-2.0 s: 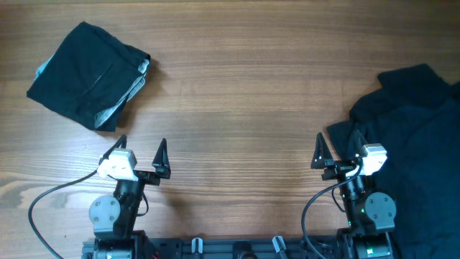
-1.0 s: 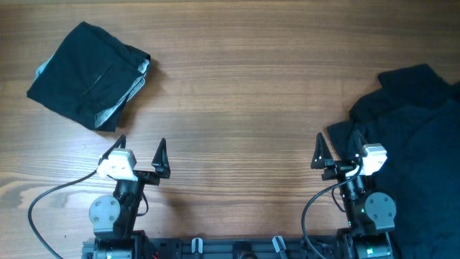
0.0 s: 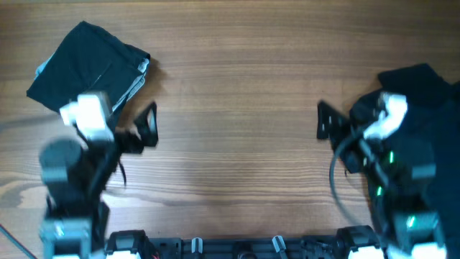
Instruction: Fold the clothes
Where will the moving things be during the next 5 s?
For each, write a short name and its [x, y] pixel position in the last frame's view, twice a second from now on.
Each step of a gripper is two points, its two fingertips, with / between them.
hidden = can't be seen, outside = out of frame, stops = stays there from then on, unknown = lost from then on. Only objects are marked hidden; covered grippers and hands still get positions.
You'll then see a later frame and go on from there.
dark T-shirt: [417, 165] [417, 165] [417, 165] [417, 165] [417, 165] [416, 160] [393, 139] [305, 130] [267, 123] [242, 117] [217, 112]
folded dark garment with pale lining: [89, 76] [89, 76] [89, 76] [89, 76] [89, 76] [89, 76] [89, 76] [89, 76] [85, 76] [79, 76] [74, 76]
robot's left gripper: [113, 102]/[153, 103] [122, 77]/[159, 71] [124, 83]/[160, 76] [124, 83]/[160, 76] [123, 82]/[160, 75] [122, 77]/[159, 71] [99, 55]/[141, 53] [96, 63]/[139, 60] [202, 74]/[226, 78] [190, 84]/[190, 84] [131, 77]/[139, 74]
robot's right gripper: [320, 102]/[354, 104] [339, 80]/[374, 96] [352, 118]/[372, 136] [365, 126]/[368, 129] [356, 125]/[370, 137] [368, 120]/[369, 120] [308, 29]/[308, 29] [238, 67]/[268, 63] [316, 72]/[346, 82] [325, 78]/[356, 89] [325, 88]/[344, 97]

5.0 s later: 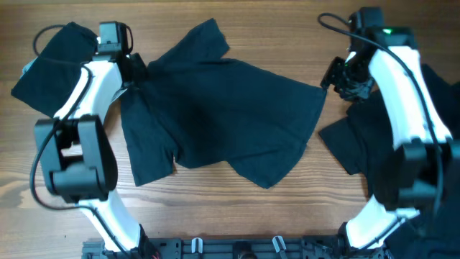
dark T-shirt: [217, 112] [224, 107] [244, 95] [250, 92] [232, 93] [228, 94] [228, 94] [228, 94] [228, 94] [229, 97] [230, 101]
robot's left gripper: [131, 77]/[139, 74] [123, 72]/[138, 66] [122, 79]/[140, 72] [161, 117]/[174, 115] [139, 112]/[139, 112] [135, 115]/[141, 112] [136, 130]/[150, 124] [148, 155]/[159, 149] [153, 153]/[154, 152] [153, 152]/[153, 152] [136, 154]/[138, 152]
robot's right gripper: [325, 88]/[344, 97] [320, 86]/[320, 86] [348, 21]/[372, 31] [343, 60]/[369, 73] [312, 124]/[331, 135] [286, 154]/[297, 160] [308, 146]/[318, 152] [288, 146]/[308, 154] [285, 148]/[301, 154] [302, 162]/[302, 162] [323, 154]/[337, 160]

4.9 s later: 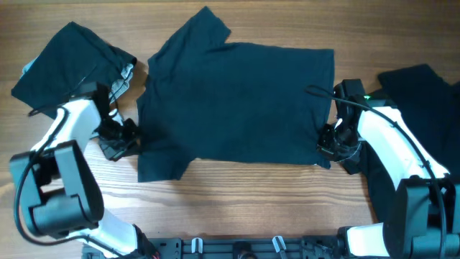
robot's left gripper: [140, 152]/[140, 152] [142, 143]/[142, 143] [155, 128]/[155, 128] [150, 134]/[153, 133] [148, 143]/[148, 143] [133, 151]/[133, 151] [130, 151]/[130, 151] [127, 147]/[130, 146] [135, 166]/[150, 157] [151, 171]/[151, 171] [147, 155]/[147, 155]
robot's right gripper: [328, 156]/[330, 157] [334, 120]/[340, 124] [336, 134]/[337, 134] [356, 115]/[363, 121] [323, 113]/[341, 126] [314, 121]/[326, 127] [319, 121]/[319, 121] [335, 106]/[346, 112] [328, 121]/[345, 131] [316, 153]/[332, 166] [313, 160]/[320, 168]

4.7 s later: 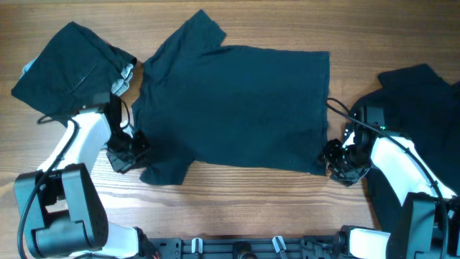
dark T-shirt: [225, 104] [229, 103] [232, 102] [234, 100] [234, 100] [234, 100] [234, 100] [231, 101] [232, 109] [236, 119] [236, 119]
robot's left gripper: [148, 163]/[148, 163] [146, 154]/[146, 154] [138, 151]/[138, 151] [159, 104]/[159, 104] [153, 95]/[153, 95] [137, 117]/[159, 109] [141, 132]/[151, 129] [135, 132]/[136, 132] [132, 139]/[132, 139] [127, 134]/[134, 131] [169, 139]/[180, 137]
robot's right gripper: [315, 161]/[330, 175] [316, 171]/[316, 171] [333, 162]/[333, 163] [325, 135]/[326, 135] [329, 119]/[330, 120] [324, 119]/[337, 132] [320, 149]/[335, 161] [321, 148]/[325, 151] [323, 165]/[324, 165] [332, 158]/[344, 167] [330, 137]/[342, 146]

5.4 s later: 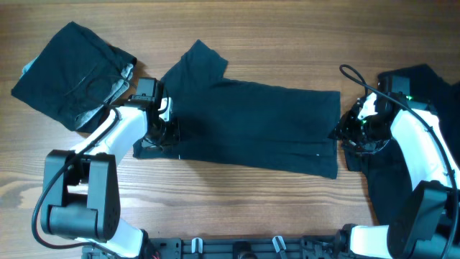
dark T-shirt: [236, 119] [236, 119] [236, 119] [236, 119] [236, 120] [236, 121] [236, 122] [236, 124] [234, 135] [234, 140] [234, 140]
robot's left gripper: [175, 141]/[175, 141] [165, 106]/[181, 104] [181, 49]/[195, 49] [190, 58]/[203, 59] [189, 64]/[189, 64] [184, 66]/[184, 66] [183, 63]/[183, 63] [177, 68]/[177, 68] [172, 96]/[172, 96] [165, 113]/[165, 113] [157, 118]/[168, 118]
robot's right gripper: [330, 135]/[342, 144] [331, 110]/[348, 121] [335, 94]/[353, 106] [334, 96]/[353, 108] [338, 90]/[357, 102] [329, 98]/[343, 107] [330, 95]/[330, 96] [340, 94]/[341, 94] [338, 130]/[339, 130] [342, 136]/[343, 137] [339, 136]/[354, 142]

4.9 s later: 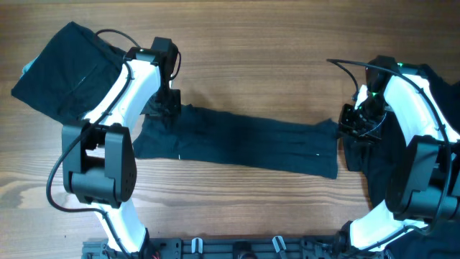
dark T-shirt: [234, 140] [234, 140] [232, 139] [233, 140] [247, 140] [250, 140] [238, 139] [230, 138] [230, 138] [231, 139] [211, 139]
robot's left gripper: [159, 118]/[168, 118] [156, 111]/[173, 111] [150, 104]/[150, 104] [140, 90]/[156, 87] [144, 90]/[160, 88] [144, 90]/[160, 88] [144, 90]/[160, 87] [144, 92]/[161, 89] [161, 130]/[187, 126] [178, 133]/[187, 132] [164, 135]/[165, 135]
robot's right gripper: [337, 137]/[352, 143] [334, 125]/[350, 133] [328, 136]/[343, 146] [319, 144]/[332, 154] [330, 156]/[331, 157] [300, 135]/[303, 136] [252, 133]/[258, 134] [263, 140]/[264, 140] [277, 132]/[280, 134] [279, 132]/[282, 133] [286, 132]/[289, 133]

